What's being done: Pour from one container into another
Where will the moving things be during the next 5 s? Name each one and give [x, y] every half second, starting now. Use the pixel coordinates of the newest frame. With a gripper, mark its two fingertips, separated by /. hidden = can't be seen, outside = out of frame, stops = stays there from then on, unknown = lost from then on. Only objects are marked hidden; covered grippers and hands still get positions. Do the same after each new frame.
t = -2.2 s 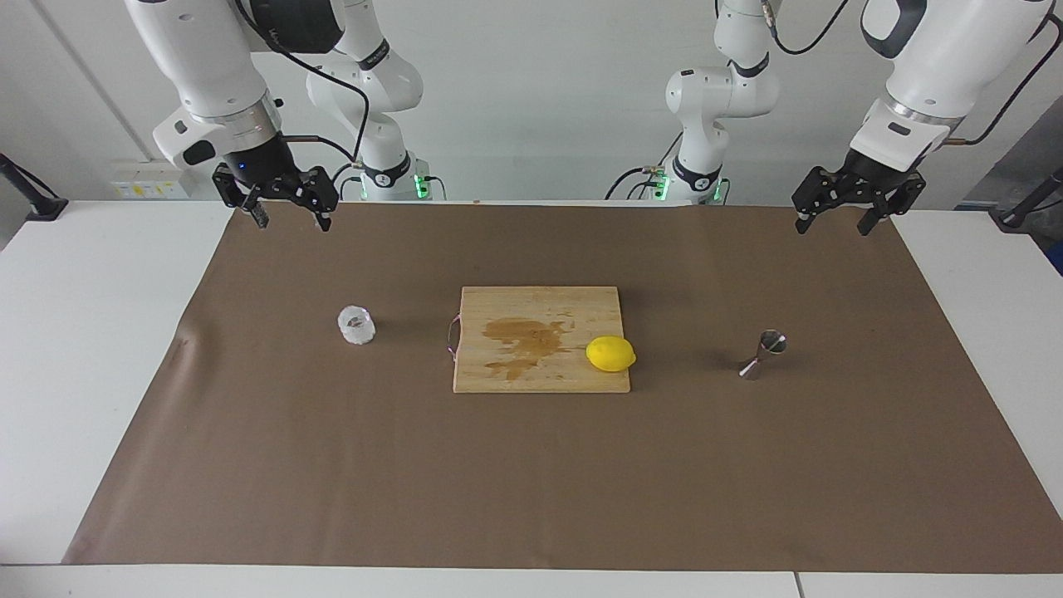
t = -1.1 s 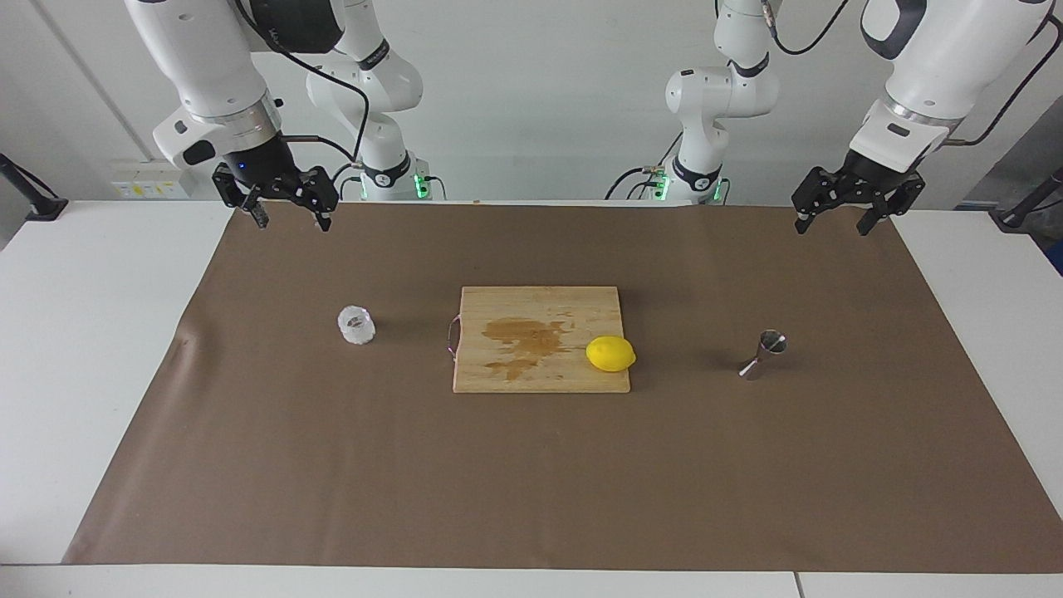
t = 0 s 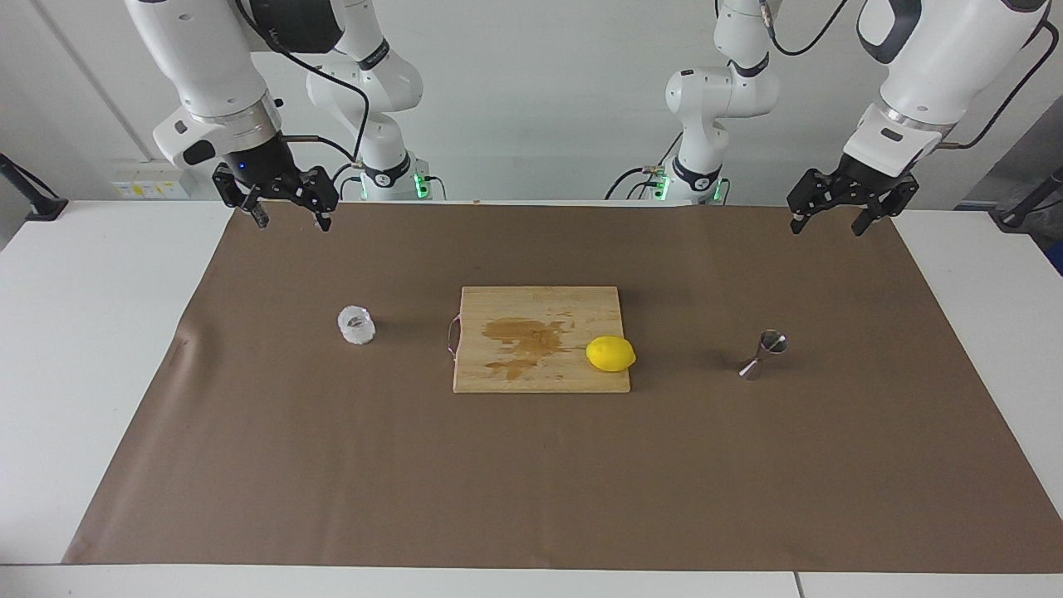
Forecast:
robot's left gripper: [804, 230]/[859, 231] [815, 262]/[848, 255] [820, 291]/[828, 268] [806, 330]/[801, 295] [813, 346]/[799, 305] [798, 357]/[786, 316] [785, 370]/[773, 328] [780, 370]/[768, 327] [775, 368]/[765, 326] stops

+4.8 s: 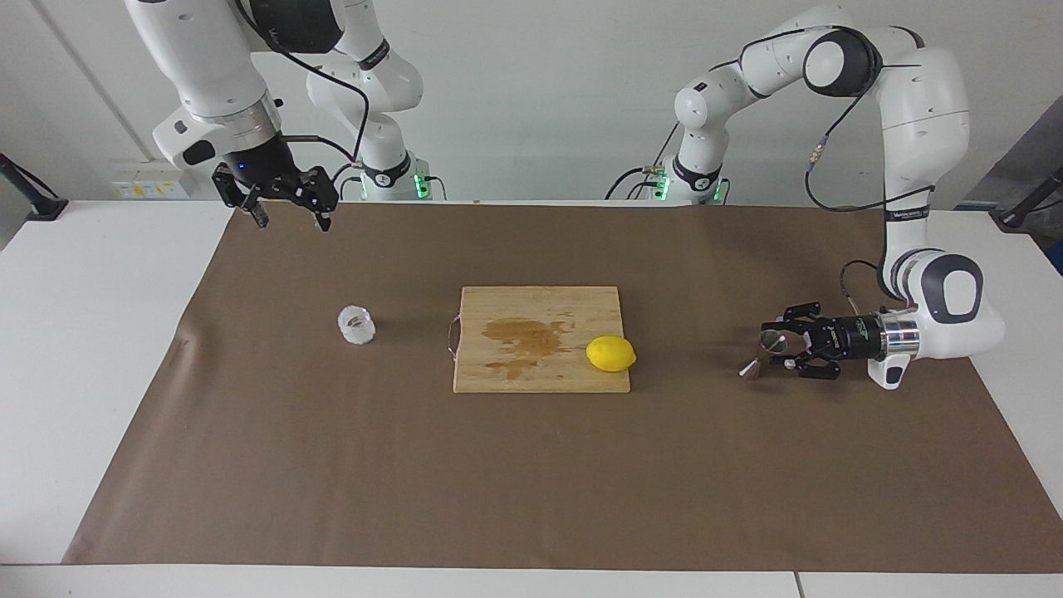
metal jigger: [762, 354] [762, 354] [762, 354] [756, 354] [733, 341] [695, 333] [590, 317] [574, 316] [530, 311] [504, 309] [502, 310]
robot's left gripper: [776, 364]/[767, 327] [771, 357]/[764, 333] [770, 357]/[764, 333] [767, 357]/[762, 333] [747, 346]/[743, 321] [682, 322]/[681, 296] [591, 319]/[592, 293] [526, 314]/[527, 290] [507, 308]/[508, 287] [498, 305]/[498, 284] [500, 309]/[499, 289]

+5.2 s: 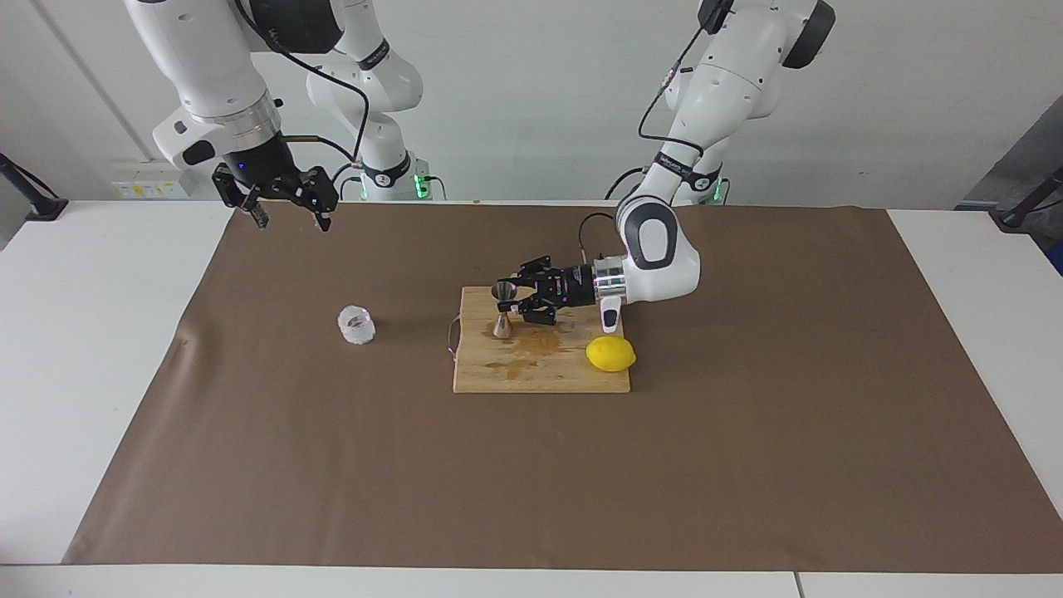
robot's left gripper: [499, 310]/[499, 289] [501, 313]/[500, 287] [505, 321]/[503, 283] [551, 340]/[546, 302] [612, 352]/[611, 318] [659, 355]/[675, 330] [694, 346]/[730, 332] [730, 325]/[780, 317] [776, 277]/[830, 266] [806, 270]/[863, 264] [807, 270]/[864, 266]
robot's right gripper: [267, 224]/[325, 226] [266, 223]/[324, 226] [266, 224]/[324, 227] [274, 250]/[332, 241] [300, 286]/[345, 258] [321, 312]/[346, 273] [331, 333]/[348, 295] [339, 340]/[352, 303] [345, 344]/[356, 307] [352, 346]/[362, 310] [362, 341]/[368, 321]

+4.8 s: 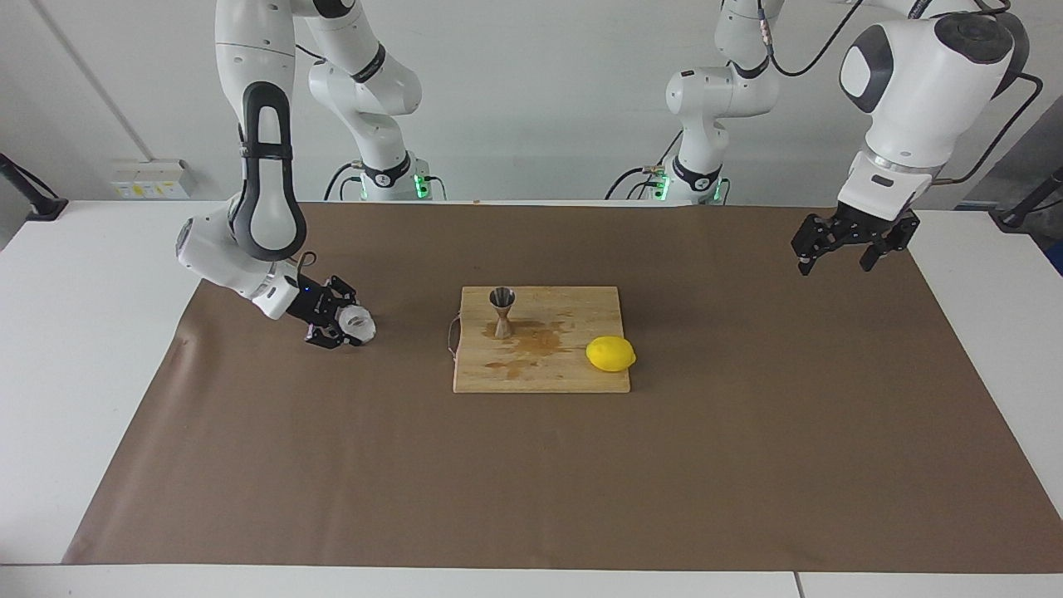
small clear glass: [355, 324] [362, 323] [386, 316] [424, 304] [459, 294] [470, 291] [471, 290] stops
robot's left gripper: [808, 270]/[865, 266] [807, 269]/[865, 265] [813, 263]/[871, 259] [807, 242]/[863, 239] [804, 241]/[859, 238] [810, 241]/[865, 238] stops
robot's right gripper: [360, 343]/[368, 316] [363, 341]/[369, 321] [395, 333]/[401, 311] [431, 323]/[436, 301] [460, 313]/[463, 292] [467, 310]/[466, 290] [470, 306]/[467, 288] stops

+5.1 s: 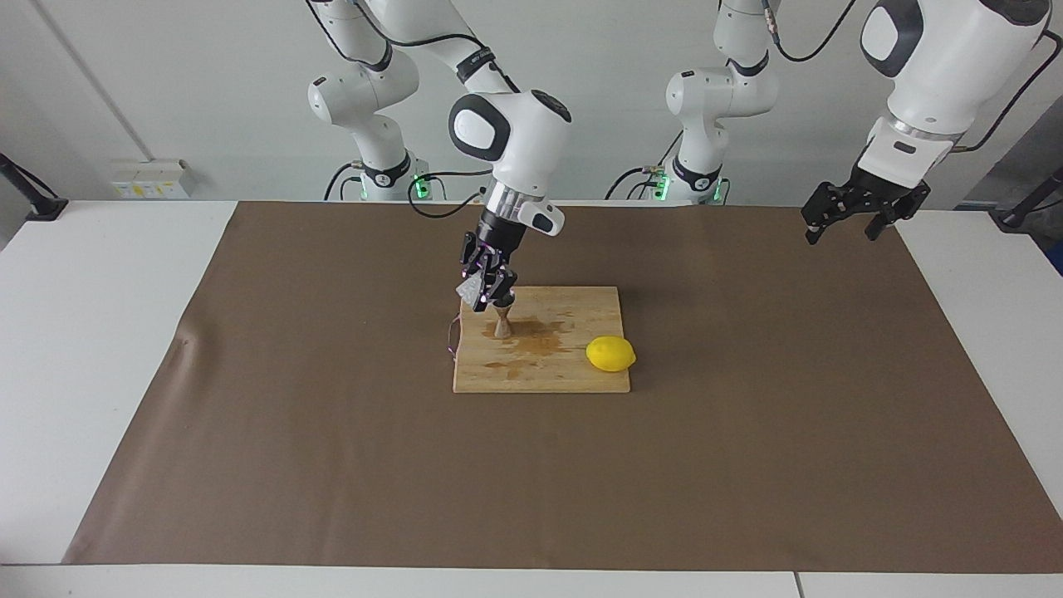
small clear glass: [478, 291] [479, 289] [482, 286] [468, 289] [452, 297] [433, 307] [396, 320] [370, 323] [349, 323] stops
robot's right gripper: [477, 311]/[465, 295] [482, 308]/[470, 292] [482, 304]/[473, 287] [466, 309]/[461, 291] [455, 317]/[452, 297] [401, 340]/[401, 319] [371, 342]/[374, 322] [355, 338]/[358, 318] [349, 344]/[355, 309] [343, 329]/[349, 291] [320, 316]/[341, 277]

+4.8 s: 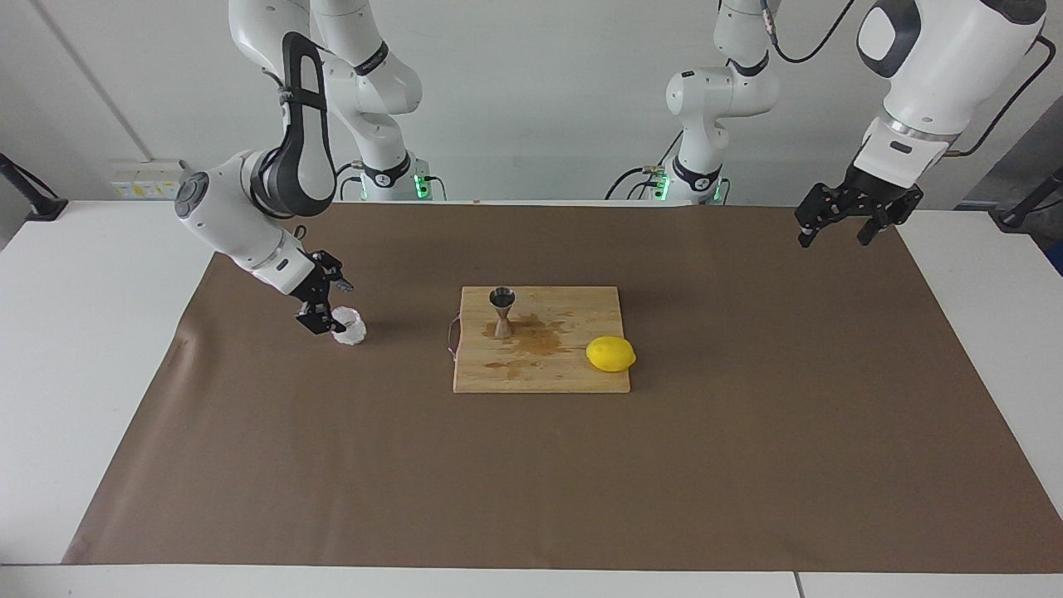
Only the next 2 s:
robot's right gripper: [328, 320]/[342, 281] [303, 312]/[340, 277] [269, 286]/[327, 271] [259, 244]/[316, 246] [264, 226]/[320, 231]

